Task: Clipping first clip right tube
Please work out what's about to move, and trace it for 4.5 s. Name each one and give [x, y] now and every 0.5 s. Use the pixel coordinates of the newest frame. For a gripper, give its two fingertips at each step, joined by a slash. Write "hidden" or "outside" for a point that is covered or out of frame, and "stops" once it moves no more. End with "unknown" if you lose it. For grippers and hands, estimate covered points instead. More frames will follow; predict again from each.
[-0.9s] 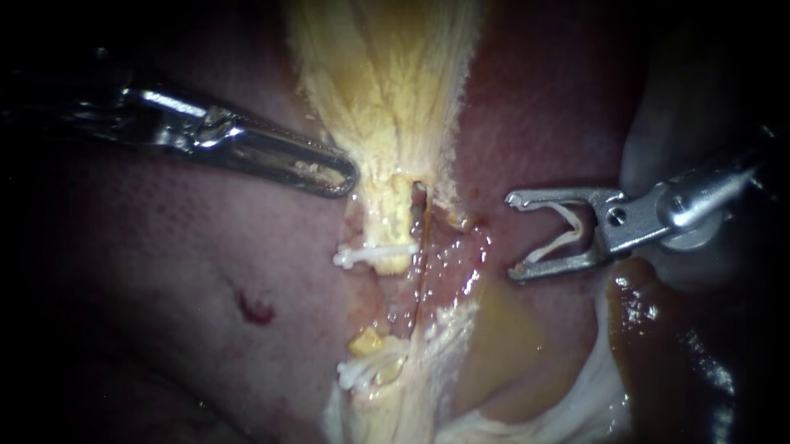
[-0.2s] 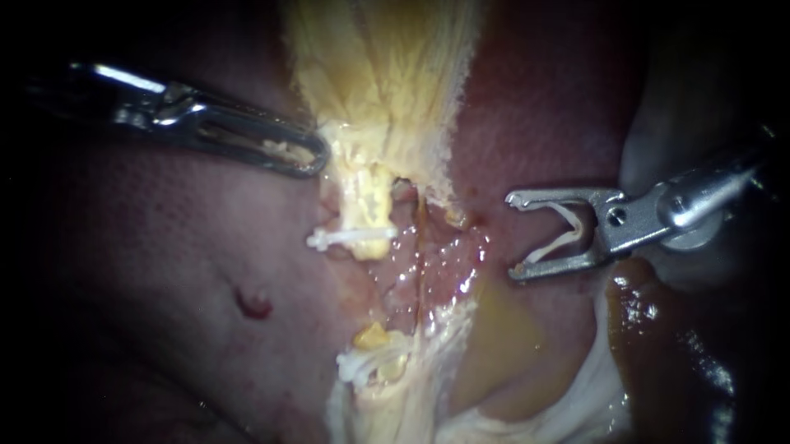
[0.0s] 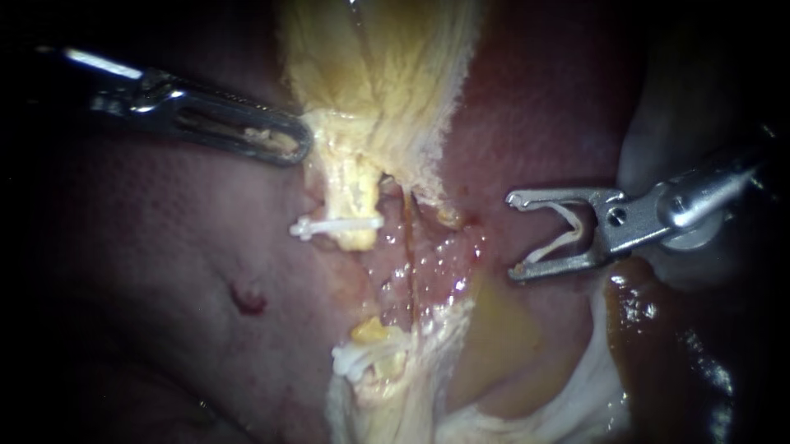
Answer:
white V-shaped surgical clip: [552, 234] [528, 253] [469, 285] [446, 306] [424, 328] [416, 339] [417, 351] [418, 357] [418, 350] [417, 342]
right gripper: [509, 199]/[512, 274] [486, 217]/[489, 294] [432, 255]/[430, 324] [406, 279]/[406, 347] [381, 303]/[383, 370] [371, 314]/[377, 382] [370, 326]/[379, 394] [370, 334]/[379, 399] [369, 338]/[375, 380] [368, 342]/[369, 356]

